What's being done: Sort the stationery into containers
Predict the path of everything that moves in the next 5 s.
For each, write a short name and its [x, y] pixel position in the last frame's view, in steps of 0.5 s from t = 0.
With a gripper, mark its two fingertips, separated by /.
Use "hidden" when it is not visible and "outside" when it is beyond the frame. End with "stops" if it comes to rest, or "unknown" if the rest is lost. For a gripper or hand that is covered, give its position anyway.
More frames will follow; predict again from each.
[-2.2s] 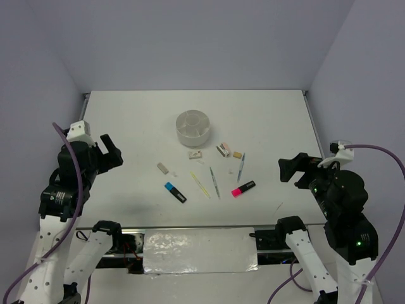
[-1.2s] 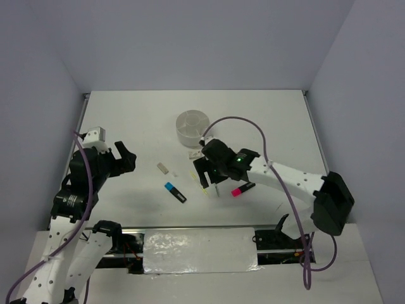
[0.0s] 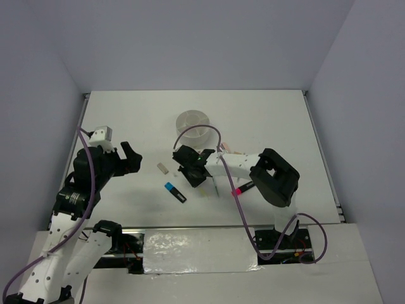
thin yellow pen: [199, 184] [208, 171] [222, 167] [229, 173] [229, 175] [228, 177] [227, 177] [221, 182] [216, 189] [212, 193] [213, 191]
small clear pen cap: [175, 174] [175, 174] hidden hidden hidden hidden hidden hidden hidden [196, 162] [196, 170]
robot's left gripper: [119, 158]/[141, 156] [136, 157]/[157, 155] [164, 165]/[180, 167] [165, 167]/[179, 168] [169, 170]/[180, 171] [169, 171]/[179, 172] [171, 172]/[177, 173] [172, 171]/[174, 171] [181, 155]/[184, 155] [197, 162]/[198, 163] [196, 168]/[196, 169]
robot's right gripper: [195, 185]/[196, 184] [199, 168]/[199, 168] [226, 164]/[227, 164] [228, 169]/[229, 169] [228, 173]/[229, 172] [227, 174]/[228, 173] [225, 175]/[226, 174] [225, 175]/[226, 174] [217, 185]/[218, 185] [207, 192]/[208, 191] [210, 190]/[211, 189]

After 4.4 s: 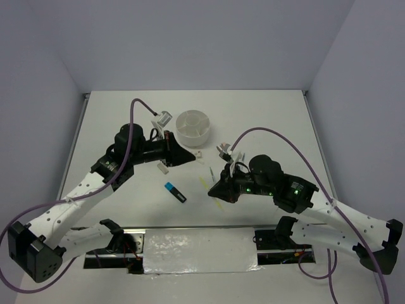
thin yellow pen: [211, 193] [212, 191] [213, 191] [213, 192] [212, 191] [212, 191] [211, 190] [209, 188] [206, 184] [202, 180] [200, 178]
small clear pen cap: [196, 160] [196, 168] [196, 175] [197, 176] [197, 176] [197, 176] [197, 176] [195, 177] [193, 173] [190, 167] [187, 161]
robot's left gripper: [194, 156]/[195, 157] [196, 167]/[197, 168] [195, 171]/[196, 172] [196, 171]/[196, 172] [196, 172]/[196, 173] [195, 173]/[196, 174] [195, 174]/[196, 175] [195, 176]/[195, 177] [194, 171]/[196, 175] [196, 165]/[197, 169] [196, 167]/[197, 171]
robot's right gripper: [209, 192]/[209, 191] [209, 190]/[209, 190] [212, 191]/[212, 190] [211, 191]/[211, 191] [210, 190]/[210, 190] [210, 190]/[210, 189] [208, 188]/[208, 188] [206, 186]/[207, 185] [202, 182]/[202, 181] [200, 180]/[200, 179] [199, 177]/[199, 176]

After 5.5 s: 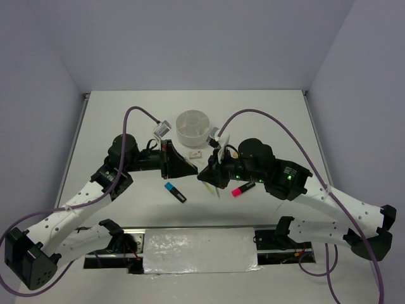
thin yellow pen: [199, 176] [197, 178] [189, 176] [190, 172] [192, 169] [192, 169] [190, 165] [190, 160] [191, 158] [189, 157] [187, 161]
small clear pen cap: [186, 159] [182, 162] [177, 158] [180, 153] [183, 150] hidden hidden hidden hidden hidden hidden
robot's left gripper: [197, 170]/[197, 170] [193, 172]/[193, 173] [194, 165]/[194, 177] [186, 148]/[193, 165] [181, 141]/[189, 157] [189, 150]/[190, 151] [191, 147]/[191, 147] [193, 147]/[193, 147] [196, 142]/[196, 142] [197, 145]/[197, 145] [193, 149]/[193, 149]
robot's right gripper: [198, 176]/[198, 175] [192, 187]/[194, 182] [184, 185]/[185, 183] [185, 180]/[185, 178] [187, 177]/[188, 175] [187, 177]/[187, 176] [181, 170]/[182, 169] [186, 168]/[187, 166] [185, 165]/[186, 164] [180, 160]/[184, 153] [183, 159]/[183, 158]

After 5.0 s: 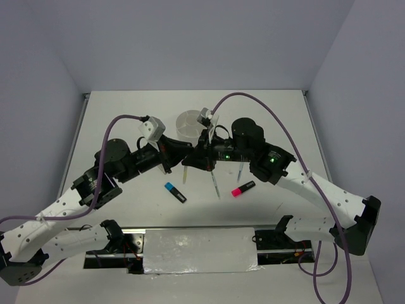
thin yellow pen: [187, 161] [190, 143] [195, 116] [197, 116] [197, 118] stops
thin green pen: [215, 182] [215, 182] [215, 182] [215, 182] [215, 182] [215, 182] [215, 182] [215, 182] [213, 181] [213, 179] [225, 170]
robot's left gripper: [193, 149]/[193, 149] [162, 132]/[185, 137] [123, 154]/[147, 153] [127, 164]/[151, 167] [129, 165]/[153, 167] [125, 166]/[149, 167] [122, 167]/[147, 167] [124, 167]/[148, 167] [127, 167]/[151, 168] [128, 167]/[153, 169] [159, 165]/[181, 170]
robot's right gripper: [183, 159]/[183, 158] [189, 132]/[190, 131] [195, 102]/[196, 102] [192, 104]/[194, 104] [185, 107]/[199, 104] [210, 111]/[223, 110] [208, 168]/[216, 165] [208, 179]/[215, 176] [209, 180]/[214, 179] [210, 180]/[210, 180] [226, 158]/[226, 158]

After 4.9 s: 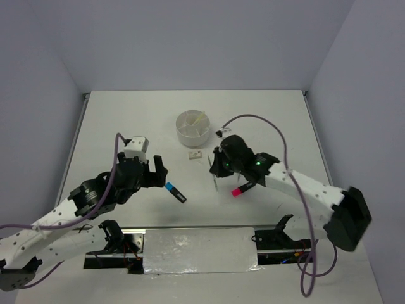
thin green pen: [213, 173] [264, 159] [266, 164] [266, 166] [265, 167] [265, 167] [258, 169] [219, 185] [205, 188] [201, 196] [200, 196]
small clear pen cap: hidden [230, 171] hidden hidden hidden hidden hidden [180, 156] [181, 180] stops
robot's left gripper: [144, 167]/[167, 170] [195, 164]/[213, 173] [218, 167]/[232, 176] [226, 164]/[235, 170] [225, 166]/[232, 170] [227, 167]/[230, 169] [217, 166]/[218, 166] [179, 146]/[180, 147] [181, 175]/[181, 175] stops
robot's right gripper: [213, 169]/[213, 169] [267, 154]/[267, 154] [268, 160]/[268, 160] [267, 161]/[267, 161] [266, 162]/[266, 162] [266, 163]/[266, 163] [259, 165]/[259, 165] [215, 184]/[215, 184] [203, 185]/[203, 185] [198, 194]/[198, 194] [197, 194]/[197, 194]

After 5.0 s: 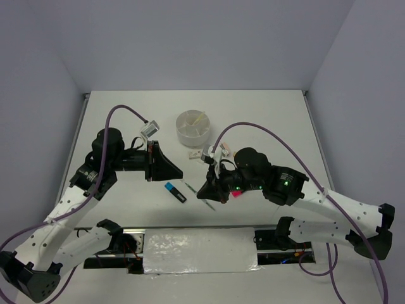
thin green pen: [200, 196] [199, 196] [196, 194] [191, 188] [190, 184] [191, 176] [189, 169] [187, 171] [186, 172] [187, 169] [187, 168]
small clear pen cap: [182, 180] [183, 181] [182, 181] [177, 173] hidden [180, 157] [180, 149] [180, 150] [179, 152] [181, 149] hidden
robot's left gripper: [182, 174]/[182, 175] [183, 176]/[183, 177] [183, 176]/[183, 177] [182, 173]/[183, 181] [180, 154]/[185, 166] [181, 151]/[184, 164] [186, 153]/[186, 161] [188, 157]/[188, 159] [188, 162]/[187, 164] [182, 139]/[188, 156] [184, 144]/[185, 147]
robot's right gripper: [197, 194]/[197, 194] [196, 193]/[196, 193] [194, 191]/[194, 191] [189, 185]/[189, 185] [188, 182]/[188, 182] [190, 173]/[190, 173] [187, 166]/[187, 166] [182, 171]/[186, 164] [178, 178]/[178, 177] [179, 175]/[179, 173] [179, 173]/[180, 172]

